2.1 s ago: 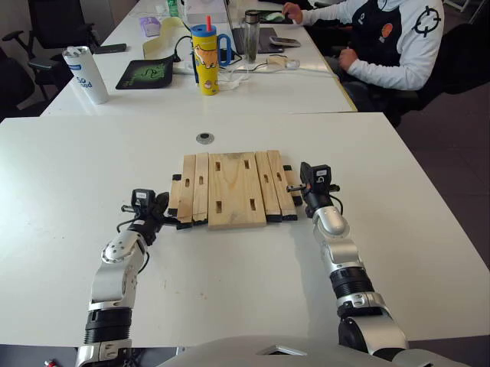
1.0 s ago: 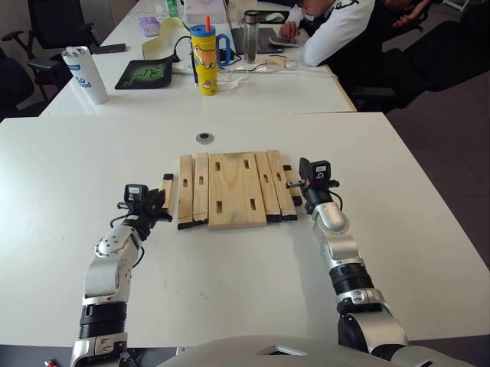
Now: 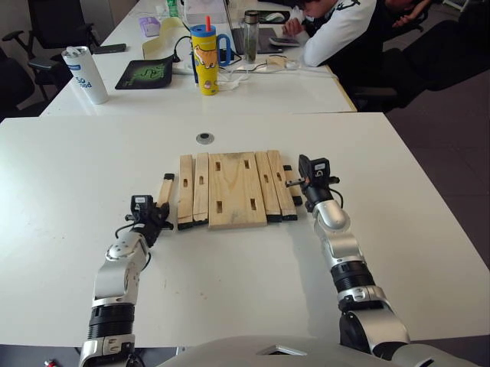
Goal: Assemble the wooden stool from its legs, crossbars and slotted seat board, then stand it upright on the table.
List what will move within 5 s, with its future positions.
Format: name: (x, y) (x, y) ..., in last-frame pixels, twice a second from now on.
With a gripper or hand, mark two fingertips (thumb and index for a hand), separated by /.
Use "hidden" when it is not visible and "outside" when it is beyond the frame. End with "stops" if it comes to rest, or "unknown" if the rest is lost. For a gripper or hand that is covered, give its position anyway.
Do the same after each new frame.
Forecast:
short wooden crossbar with black ends: (165, 194) (194, 155) (230, 157) (241, 162) (243, 160) (279, 145) (283, 160) (281, 155) (281, 158) (280, 160) (279, 162)
slotted wooden leg: (267, 186) (267, 186) (267, 186) (267, 186) (267, 186) (267, 186) (267, 186) (274, 183) (277, 184) stops
slotted wooden leg: (281, 185) (281, 185) (281, 185) (281, 185) (281, 185) (281, 185) (281, 185) (288, 183) (290, 183) stops
left gripper: (157, 203)/(168, 203) (183, 165)/(196, 169) (218, 166)/(230, 172) (228, 171)/(240, 179) (226, 174)/(240, 183) (191, 162)/(208, 167) (176, 161)/(186, 161) stops
right gripper: (299, 154)/(304, 155) (250, 157)/(254, 158) (241, 145)/(247, 145) (245, 139)/(252, 138) (248, 137)/(255, 135) (285, 125)/(295, 124) (289, 142)/(298, 141) (283, 137)/(292, 135) (280, 145)/(291, 143) (273, 139)/(286, 136) (263, 123)/(277, 120)

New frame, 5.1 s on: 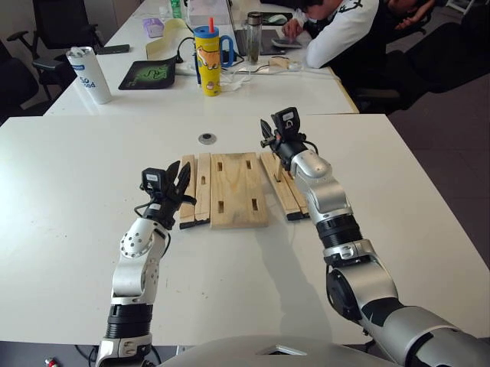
short wooden crossbar with black ends: (279, 162) (280, 162) (278, 162) (278, 161) (277, 160) (265, 130) (247, 109) (235, 133) (236, 152) (208, 144) (193, 142)
slotted wooden leg: (280, 186) (280, 186) (279, 185) (278, 184) (276, 183) (259, 153) (235, 128) (216, 144) (211, 160) (193, 160) (179, 161)
left gripper: (180, 161)/(190, 162) (181, 161)/(190, 162) (178, 163)/(187, 164) (176, 165)/(186, 166) (177, 165)/(187, 166) (190, 161)/(197, 161) (195, 148)/(200, 144) (180, 126)/(185, 119) (171, 126)/(177, 119) (150, 132)/(154, 125) (138, 137)/(141, 130)
right gripper: (261, 119)/(275, 116) (322, 28)/(341, 27) (295, 138)/(313, 135) (278, 205)/(295, 199) (277, 202)/(293, 195) (264, 175)/(282, 166) (248, 158)/(265, 143) (239, 176)/(252, 155) (238, 189)/(250, 168) (245, 215)/(251, 191) (244, 226)/(249, 203)

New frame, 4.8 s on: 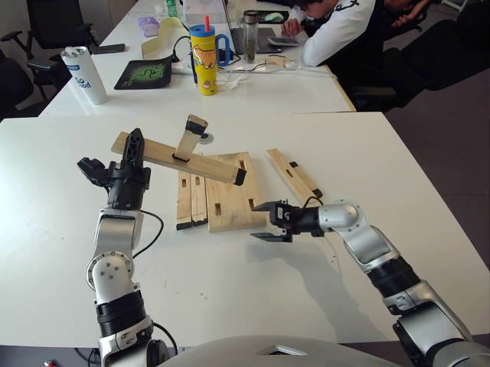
slotted wooden seat board: (234, 191) (237, 178) stops
short wooden crossbar with black ends: (190, 138) (197, 148) (194, 155) (215, 157) (231, 164) (235, 168) stops
slotted wooden leg: (179, 159) (180, 164) (169, 167) (182, 161) (195, 159) stops
left gripper: (136, 135)/(138, 128) (142, 140)/(145, 133) (139, 142)/(143, 136) (156, 132)/(166, 126) (175, 131)/(190, 126) (161, 126)/(180, 121) (124, 113)/(149, 108) (132, 153)/(156, 150) (163, 213)/(182, 214) (161, 215)/(179, 215) (159, 217)/(177, 216)
right gripper: (250, 234)/(252, 209) (235, 213)/(243, 193) (231, 212)/(240, 192) (231, 212)/(240, 192) (228, 212)/(236, 193) (225, 210)/(235, 190) (224, 206)/(235, 187) (225, 204)/(237, 185) stops

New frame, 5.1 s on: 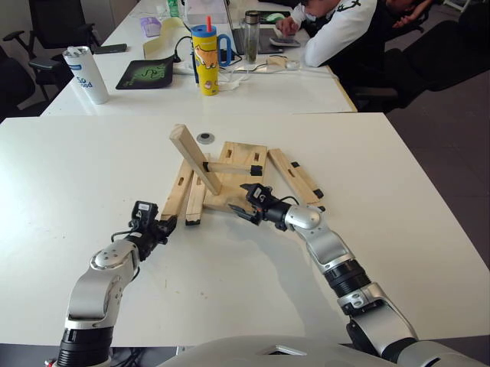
slotted wooden seat board: (237, 177) (237, 177) (237, 177) (237, 177) (237, 177) (237, 177) (237, 177) (237, 177) (237, 177) (241, 176) (247, 175)
short wooden crossbar with black ends: (233, 168) (233, 168) (233, 168) (233, 168) (233, 168) (233, 168) (233, 168) (233, 168) (233, 168) (240, 167) (252, 166)
slotted wooden leg: (178, 190) (178, 190) (178, 189) (138, 102) (170, 36) (221, 59) (227, 64) (242, 63) (295, 67) (303, 85) (309, 112)
slotted wooden leg: (196, 159) (196, 159) (196, 159) (196, 159) (196, 159) (196, 159) (196, 159) (196, 159) (196, 159) (204, 160) (216, 162)
left gripper: (158, 217)/(176, 216) (162, 206)/(181, 206) (165, 200)/(182, 201) (125, 130)/(150, 129) (143, 67)/(179, 72) (183, 89)/(211, 108) (188, 93)/(213, 113) (162, 74)/(194, 99) (143, 141)/(166, 154) (182, 173)/(198, 189) (198, 173)/(213, 190)
right gripper: (228, 204)/(240, 186) (228, 205)/(240, 187) (228, 206)/(239, 187) (239, 171)/(250, 154) (248, 12)/(258, 12) (259, 0)/(272, 0) (261, 0)/(275, 0) (276, 0)/(291, 0) (331, 23)/(345, 25) (335, 45)/(349, 47) (333, 74)/(346, 75)

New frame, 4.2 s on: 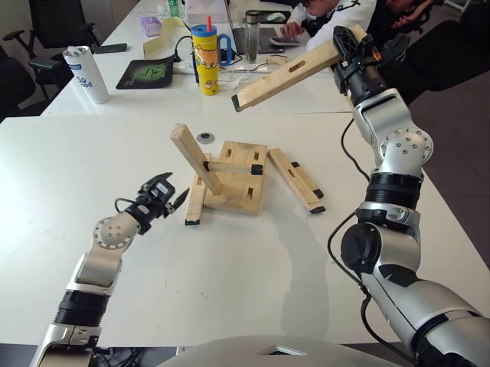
slotted wooden seat board: (237, 177) (243, 176) (250, 175) (255, 174) (256, 173) (255, 171) (256, 170) (254, 167) stops
short wooden crossbar with black ends: (233, 168) (245, 167) (257, 165) (267, 163) (268, 161) (267, 158) (267, 156) (264, 153) (266, 153) (266, 151) (269, 150)
slotted wooden leg: (299, 69) (305, 96) (311, 123) (315, 145) (310, 145) (306, 144) (302, 144) (297, 139) stops
slotted wooden leg: (196, 159) (209, 161) (221, 162) (232, 163) (233, 161) (232, 158) (233, 158) (231, 156) (234, 154) (236, 152) (238, 152)
left gripper: (172, 173)/(189, 188) (188, 173)/(204, 189) (204, 173)/(219, 190) (213, 171)/(228, 188) (201, 157)/(220, 173) (205, 144)/(226, 159) (206, 141)/(227, 157) (204, 141)/(225, 156) (207, 135)/(229, 152) (209, 130)/(231, 145) (211, 128)/(233, 143)
right gripper: (335, 28)/(350, 30) (334, 56)/(348, 58) (333, 85)/(346, 86) (330, 109)/(343, 109) (322, 108)/(337, 111) (314, 109)/(333, 113) (306, 111)/(326, 114) (296, 107)/(316, 109) (286, 136)/(305, 137) (279, 136)/(302, 135) (296, 99)/(318, 103)
human hand on the left: (291, 35)/(292, 40) (289, 34)/(289, 38) (288, 34)/(286, 37) (287, 33)/(285, 37) (289, 35)/(289, 39) (284, 33)/(281, 37) (284, 33)/(281, 37) (285, 33)/(282, 37) (288, 35)/(289, 41) (283, 33)/(281, 37) (284, 31)/(281, 34)

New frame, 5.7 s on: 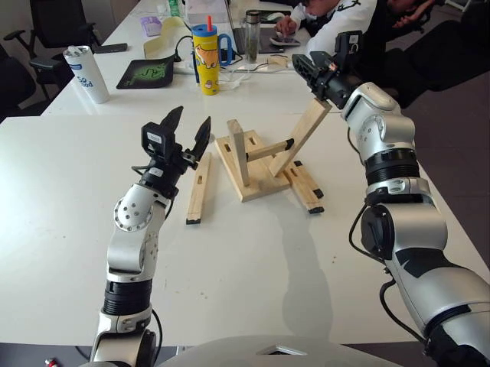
slotted wooden seat board: (252, 165) (244, 164) (244, 164) (240, 166) (237, 167) (235, 168) (240, 168) (241, 168) (238, 175) (229, 190) (229, 191)
short wooden crossbar with black ends: (269, 151) (247, 153) (247, 153) (240, 154) (234, 155) (232, 155) (240, 156) (241, 156) (225, 160) (191, 168) (190, 168)
slotted wooden leg: (300, 137) (281, 145) (281, 145) (271, 148) (266, 150) (264, 151) (273, 151) (275, 149) (253, 160) (203, 184) (201, 184)
slotted wooden leg: (199, 188) (195, 189) (198, 188) (190, 184) (186, 183) (183, 182) (185, 182) (182, 182) (177, 183) stops
slotted wooden leg: (239, 152) (214, 148) (214, 148) (204, 146) (199, 145) (198, 146) (204, 148) (207, 149) (196, 150) (171, 148) (171, 149)
left gripper: (182, 106)/(210, 117) (169, 93)/(198, 100) (143, 57)/(173, 56) (192, 125)/(215, 125) (199, 138)/(220, 139) (198, 138)/(218, 139) (204, 140)/(224, 141) (182, 95)/(207, 98) (168, 69)/(197, 73) outside outside
right gripper: (292, 55)/(312, 52) (271, 55)/(289, 54) outside (264, 160)/(274, 157) (262, 110)/(271, 110) (263, 69)/(272, 71) (277, 108)/(293, 111) (272, 124)/(289, 127) (251, 146)/(266, 143) (214, 173)/(221, 157) (204, 178)/(209, 158)
human hand on the left: (286, 32)/(283, 36) (279, 32)/(274, 35) (281, 32)/(276, 35) (282, 33)/(277, 37) (283, 34)/(277, 37) (283, 34)/(278, 37) (287, 36)/(285, 41) (283, 35)/(277, 38) (280, 33)/(272, 36) (280, 33)/(273, 37) (285, 35)/(283, 41)

